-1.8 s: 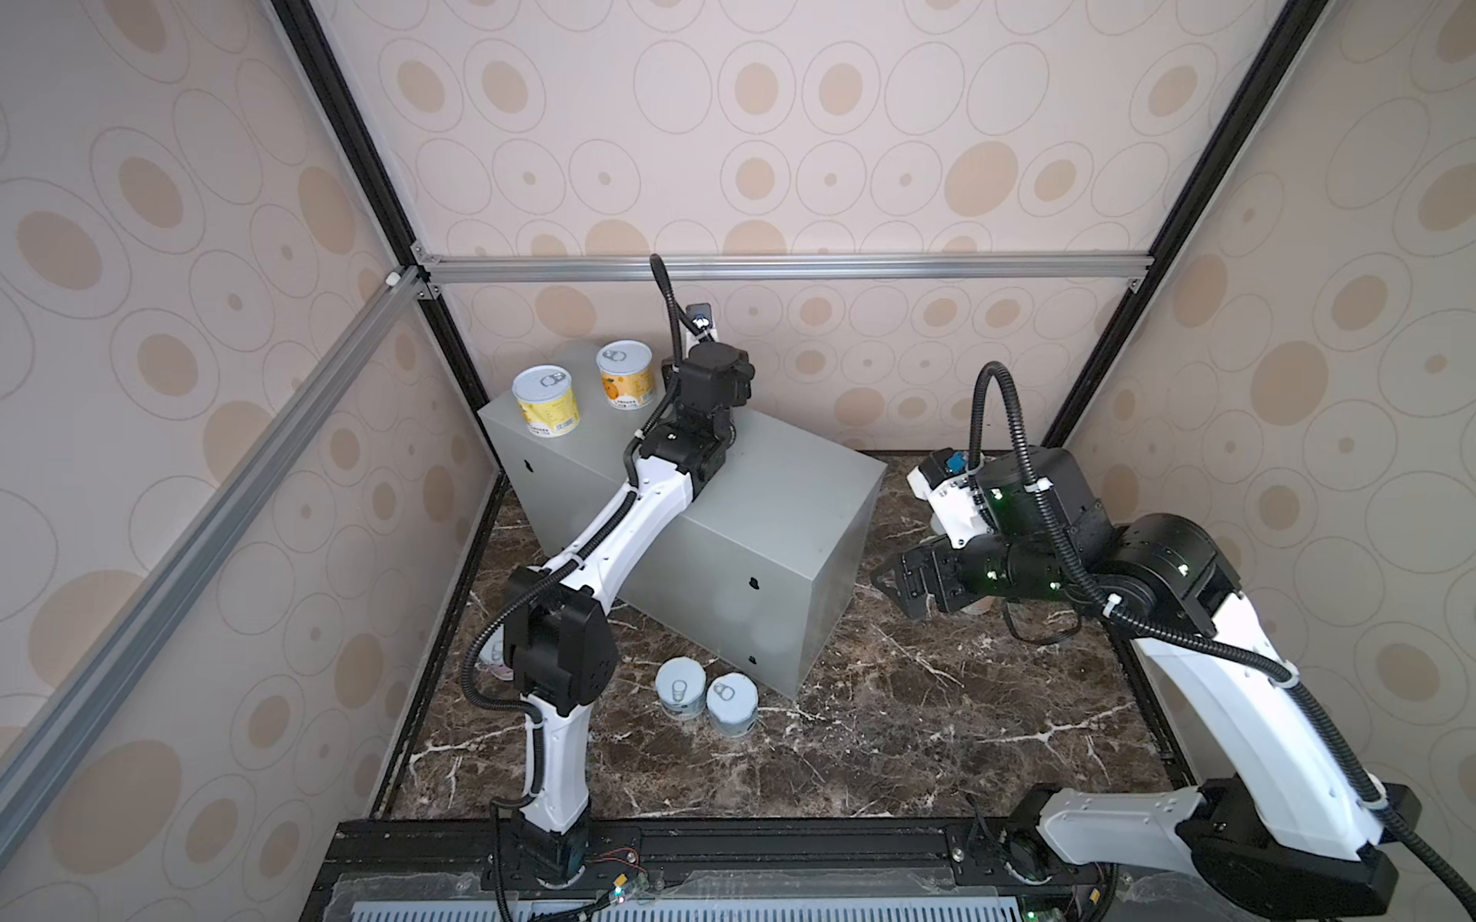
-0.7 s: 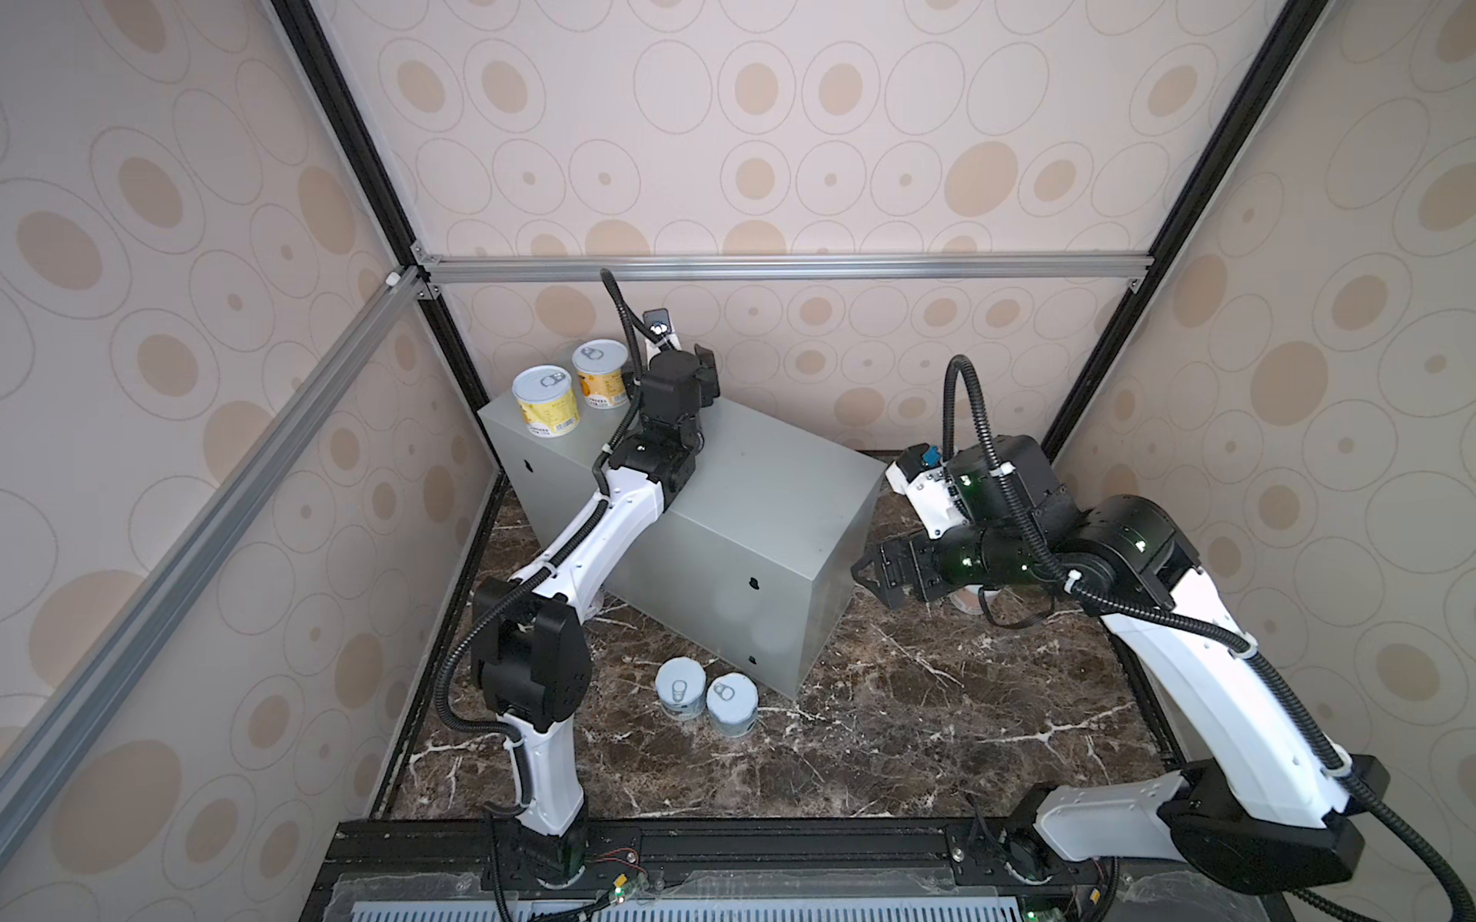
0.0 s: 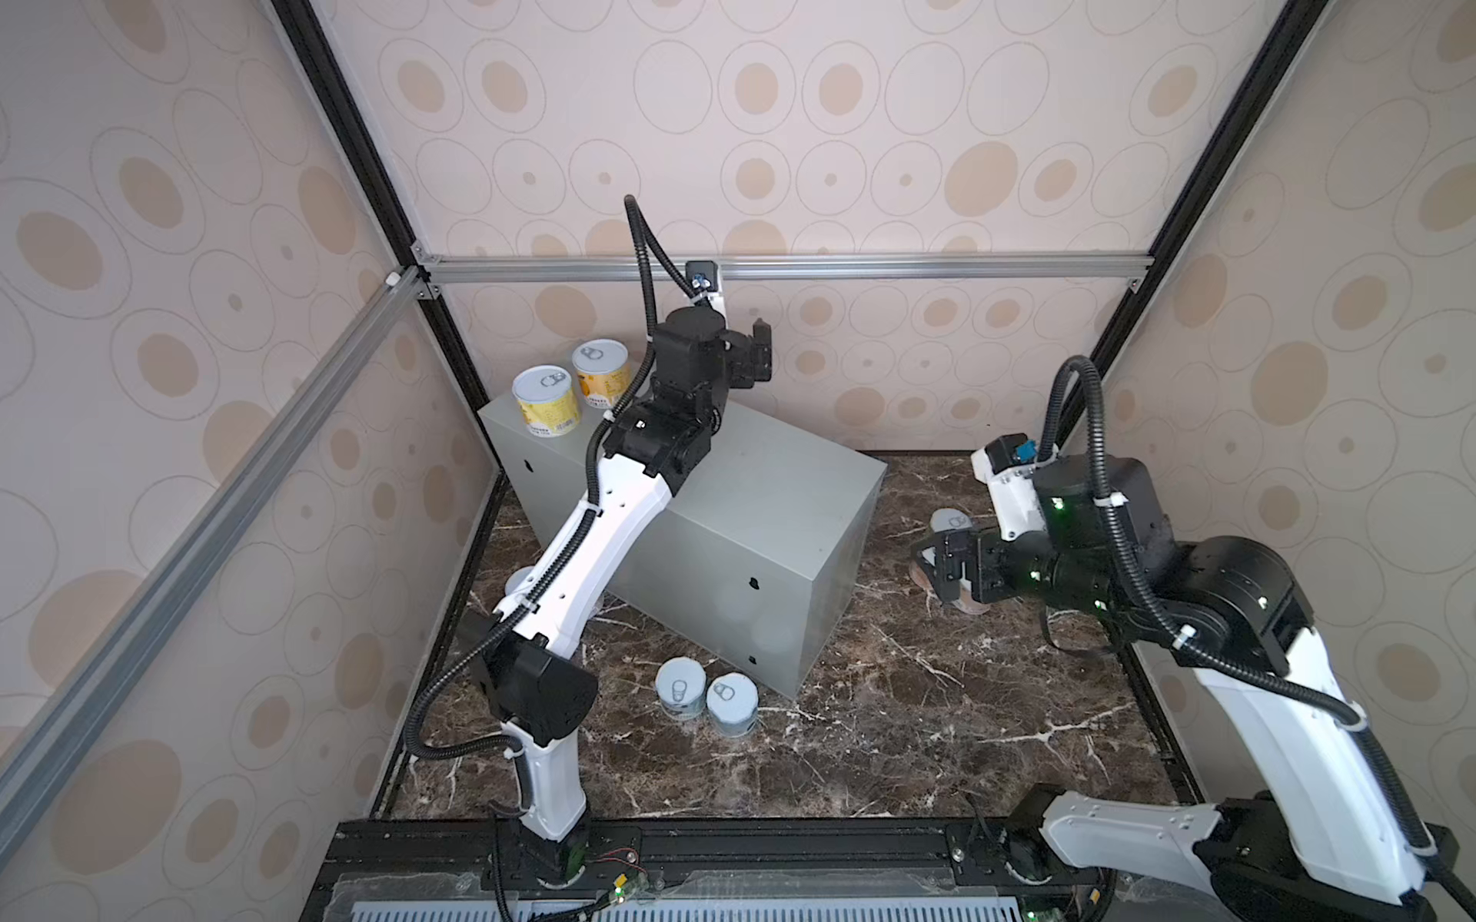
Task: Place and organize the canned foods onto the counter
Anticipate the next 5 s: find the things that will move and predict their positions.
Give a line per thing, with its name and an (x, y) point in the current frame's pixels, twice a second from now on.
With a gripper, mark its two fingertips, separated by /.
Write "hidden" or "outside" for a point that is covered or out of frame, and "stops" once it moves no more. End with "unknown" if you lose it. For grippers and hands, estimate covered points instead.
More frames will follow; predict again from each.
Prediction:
left gripper: (710, 330)/(763, 323) (673, 421)/(721, 412) (636, 513)/(679, 504) (626, 593)/(663, 583) (644, 624)/(681, 613) (650, 628)/(686, 616) (654, 629)/(689, 618) (655, 629)/(690, 618) (651, 627)/(686, 616) (640, 625)/(675, 613) (627, 622)/(662, 611)
right gripper: (913, 560)/(922, 544) (934, 602)/(943, 582) (951, 635)/(962, 611) (957, 630)/(974, 602) (957, 622)/(979, 592) (951, 605)/(983, 583) (946, 581)/(990, 578) (947, 574)/(993, 580) (950, 576)/(994, 583) (957, 581)/(994, 579) (966, 588)/(994, 574)

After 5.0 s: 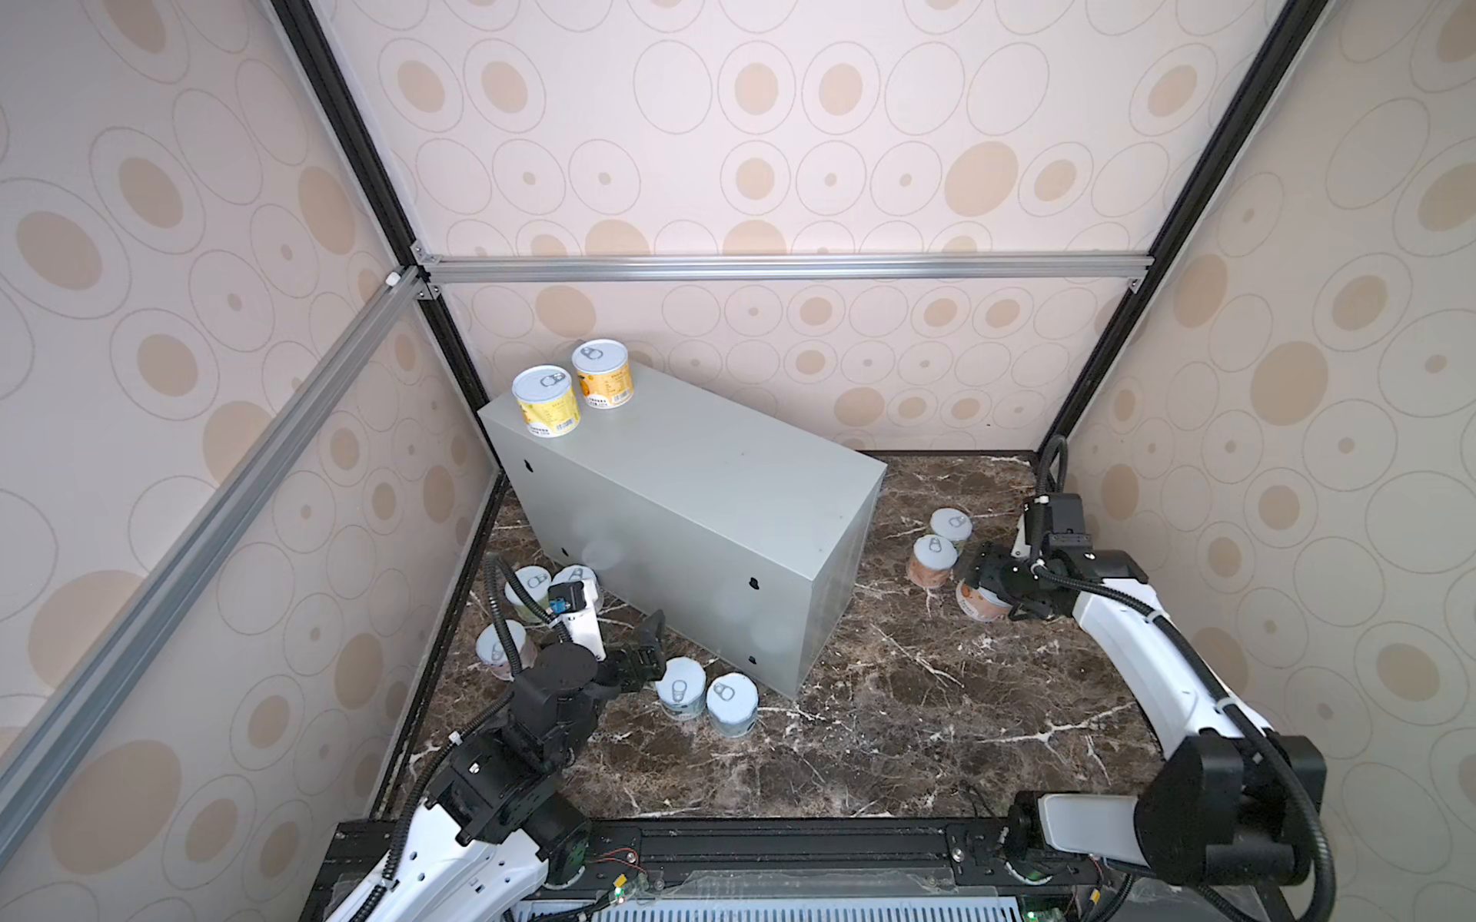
can with orange fruit label: (985, 595) (985, 606) (969, 564) (946, 528) (891, 519) (836, 510) (799, 491) (777, 479) (777, 476) (778, 475) (765, 468)
right gripper: (966, 588)/(994, 574) (964, 592)/(985, 576) (947, 550)/(966, 535) (922, 515)/(939, 501) (863, 509)/(881, 493) (804, 503)/(823, 485) (768, 481)/(786, 463) (741, 475)/(761, 452) (737, 482)/(760, 455) (751, 494)/(770, 475) (752, 502)/(763, 491)

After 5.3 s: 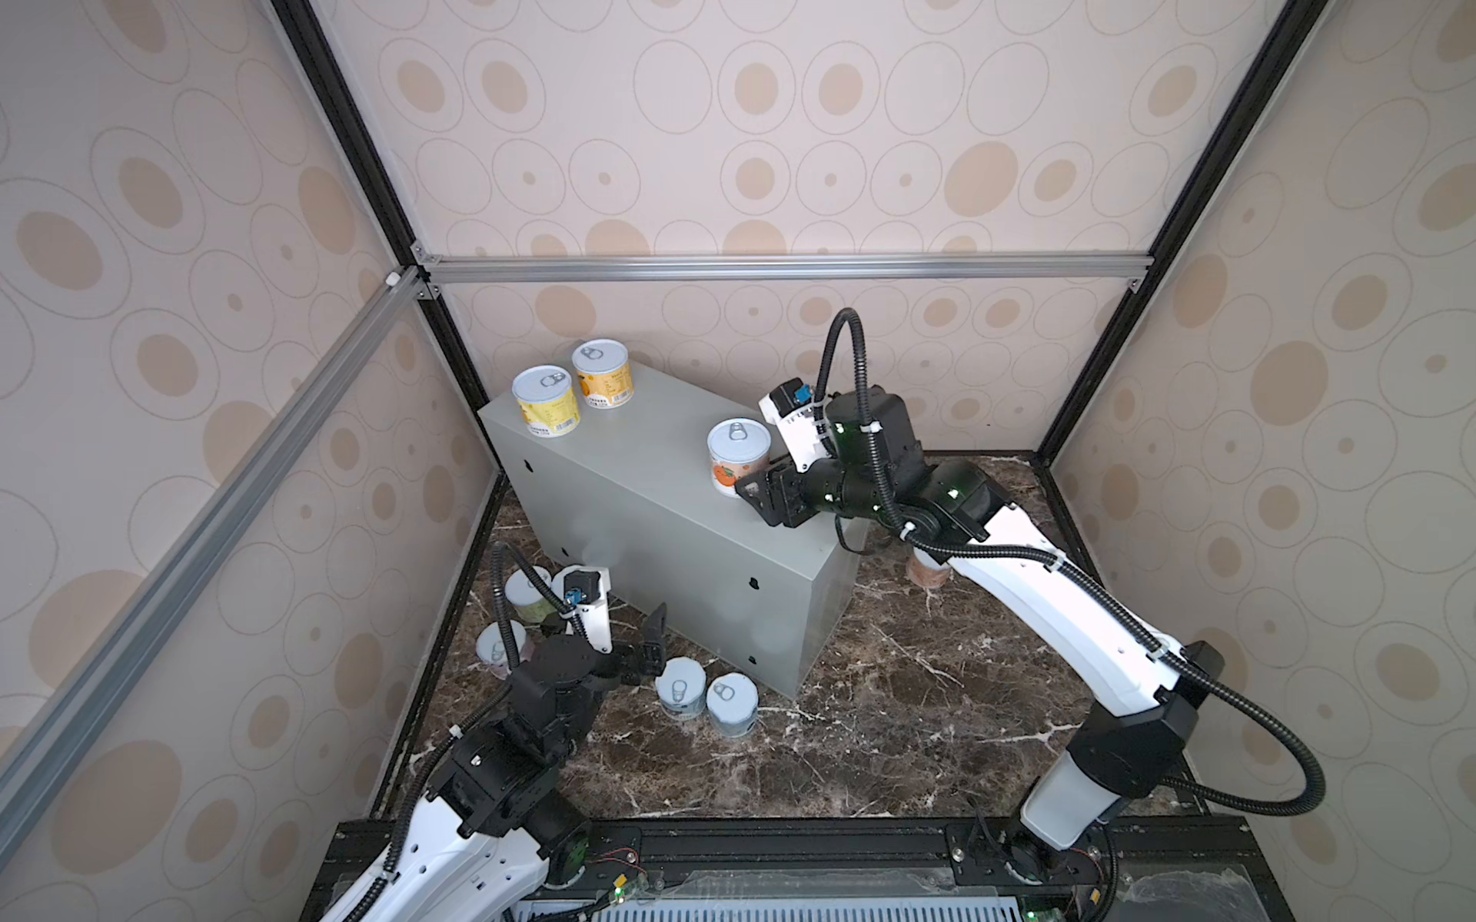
can with orange fruit label: (740, 456) (700, 428) (667, 405) (652, 393) stops
left gripper: (630, 615)/(667, 604) (630, 615)/(667, 604) (630, 615)/(667, 604) (630, 615)/(667, 604) (630, 615)/(667, 604) (625, 613)/(663, 601) (620, 610)/(658, 598) (614, 607)/(653, 595) (621, 621)/(658, 615) (629, 639)/(663, 638) (637, 655)/(669, 660)
right gripper: (736, 486)/(747, 475) (701, 455)/(714, 443) (672, 429)/(686, 418) (657, 412)/(673, 403) (653, 408)/(669, 399) (677, 411)/(693, 403) (706, 415)/(721, 407) (734, 419)/(748, 412) (797, 474)/(811, 460) (864, 536)/(880, 514) (926, 594)/(943, 564)

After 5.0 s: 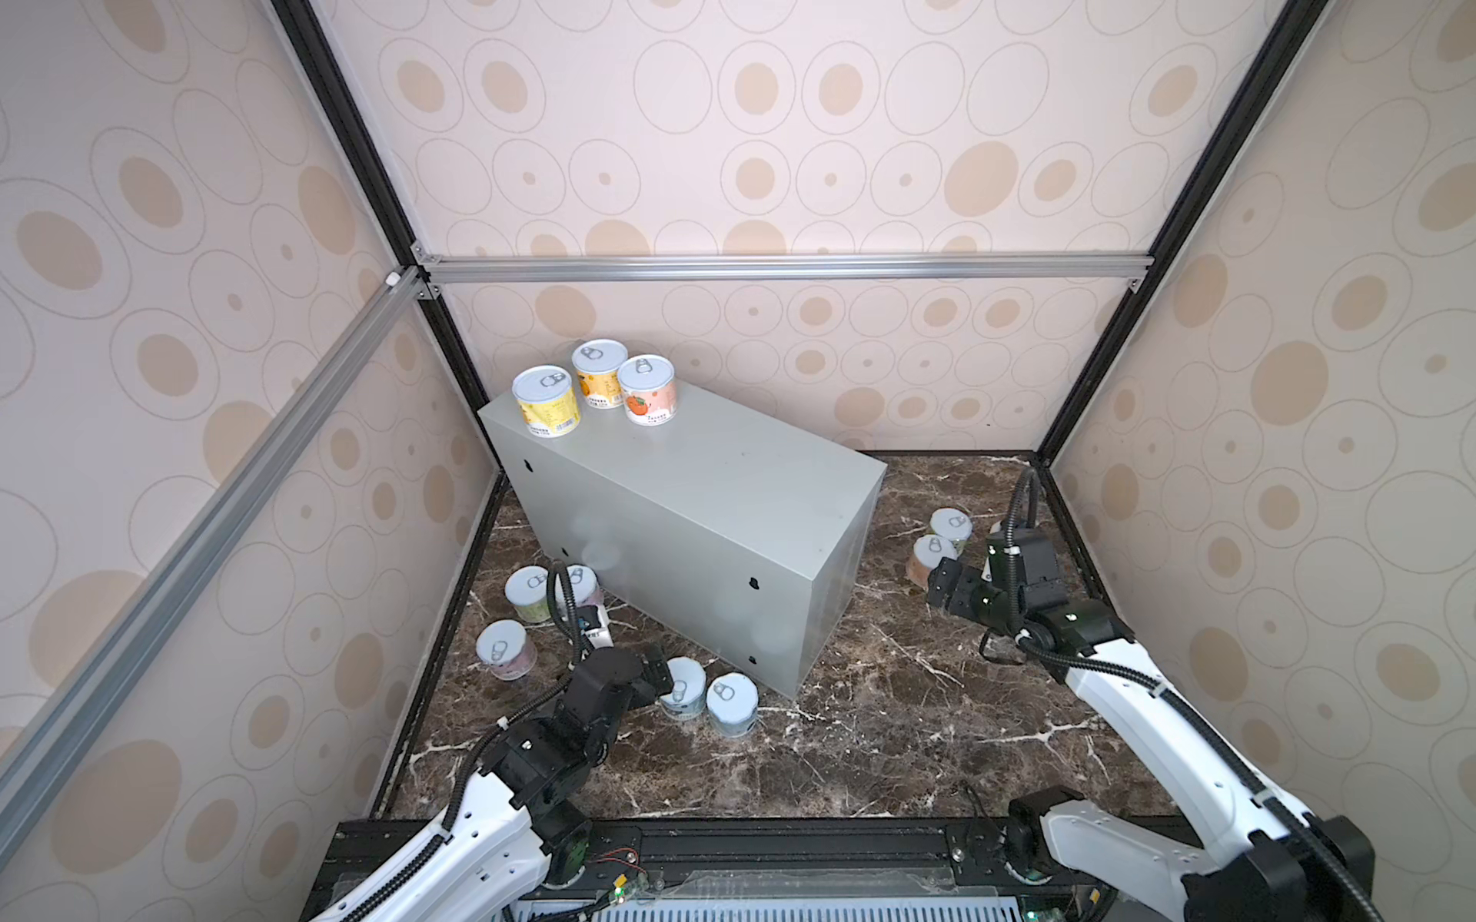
salmon-pink labeled can: (929, 562) (929, 562) (929, 562) (929, 562) (928, 562) (925, 564) (928, 572) (933, 581) (939, 590) (951, 597) (958, 579)
left gripper: (637, 655)/(669, 659) (639, 659)/(671, 666) (641, 662)/(673, 668) (643, 659)/(676, 668) (647, 657)/(679, 667) (646, 647)/(677, 644) (648, 637)/(679, 630) (653, 631)/(686, 623) (657, 625)/(692, 615) (648, 623)/(685, 612) (643, 622)/(680, 611)
right gripper: (927, 595)/(943, 565) (906, 579)/(932, 551) (899, 560)/(939, 549) (899, 551)/(943, 556) (899, 555)/(943, 559) (899, 557)/(943, 562) (904, 565)/(943, 566) (911, 574)/(943, 568) (918, 583)/(943, 569) (932, 589)/(956, 573) (936, 574)/(959, 554)

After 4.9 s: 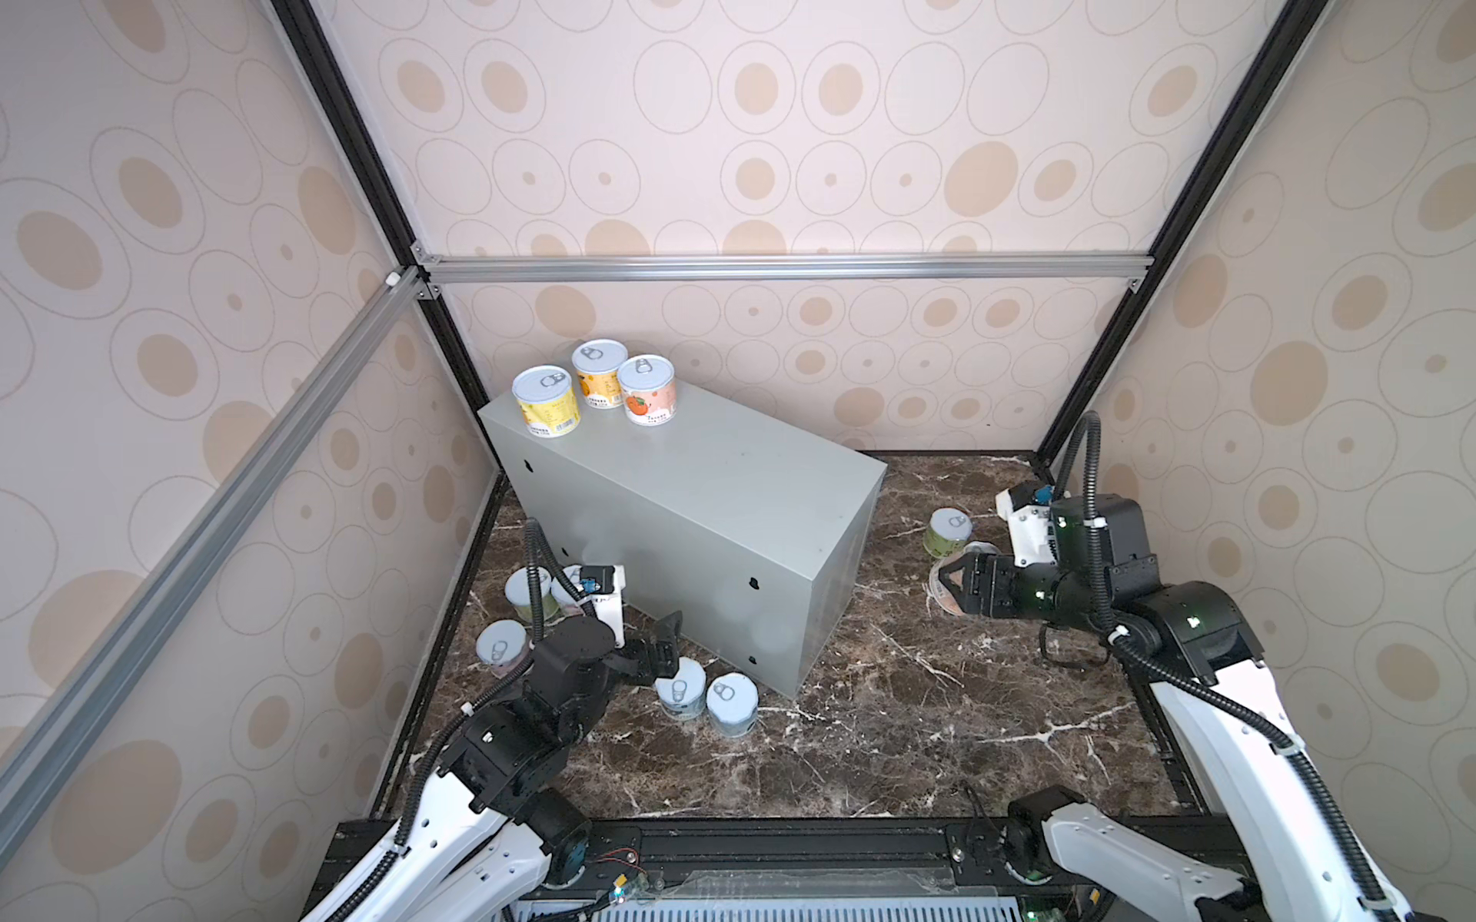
salmon-pink labeled can: (959, 583) (946, 551) (902, 532) (846, 520) (807, 513) (770, 499) (747, 496) stops
left gripper: (643, 622)/(680, 611) (641, 620)/(678, 609) (639, 620)/(676, 609) (637, 624)/(674, 612) (635, 623)/(672, 611) (631, 622)/(668, 610) (625, 620)/(662, 608) (621, 619)/(657, 607) (616, 616)/(654, 604) (614, 614)/(653, 602) (623, 623)/(660, 612)
right gripper: (939, 579)/(962, 558) (920, 546)/(941, 528) (876, 537)/(902, 507) (817, 528)/(841, 497) (777, 524)/(800, 490) (740, 513)/(763, 481) (715, 507)/(742, 477) (711, 512)/(740, 479) (730, 517)/(754, 491) (780, 532)/(794, 519) (780, 534)/(793, 522)

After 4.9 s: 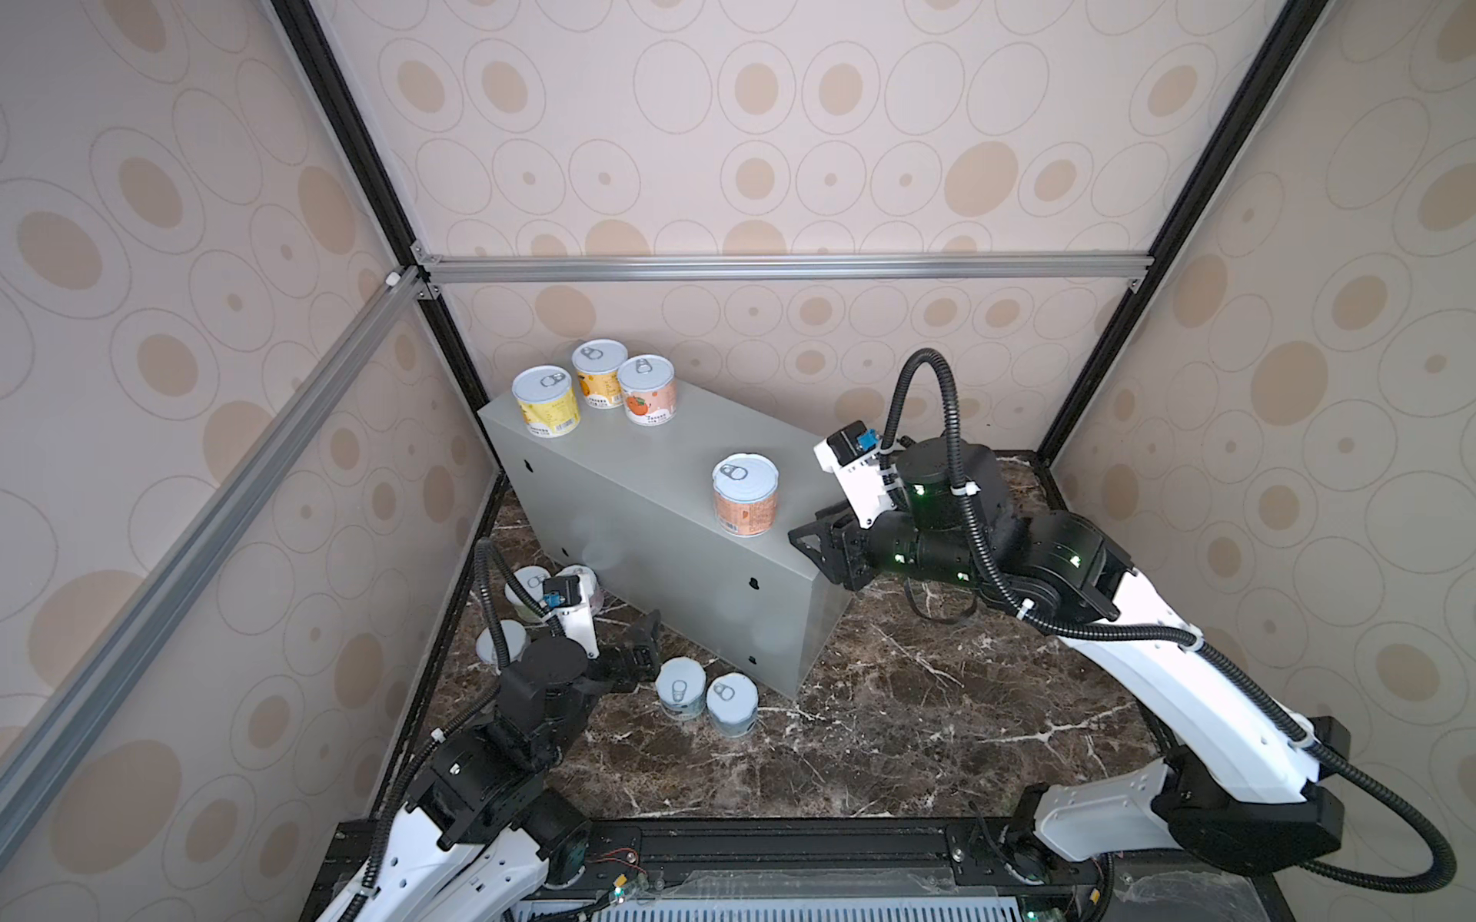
salmon-pink labeled can: (745, 496) (740, 493) (702, 474) (667, 456) (638, 440) (616, 427) (603, 420) stops
left gripper: (623, 622)/(660, 611) (625, 624)/(662, 613) (629, 623)/(666, 611) (638, 624)/(675, 614) (646, 627)/(683, 618) (648, 629)/(685, 620) (648, 629)/(685, 620) (648, 629)/(685, 620) (652, 625)/(688, 617) (657, 621)/(691, 614) (662, 647)/(694, 645)
right gripper: (789, 537)/(803, 526) (754, 525)/(768, 511) (716, 502)/(730, 491) (679, 482)/(693, 470) (651, 466)/(665, 455) (630, 451)/(644, 440) (615, 439)/(631, 428) (613, 438)/(630, 426) (649, 441)/(665, 432) (694, 452)/(710, 445) (789, 524)/(804, 520)

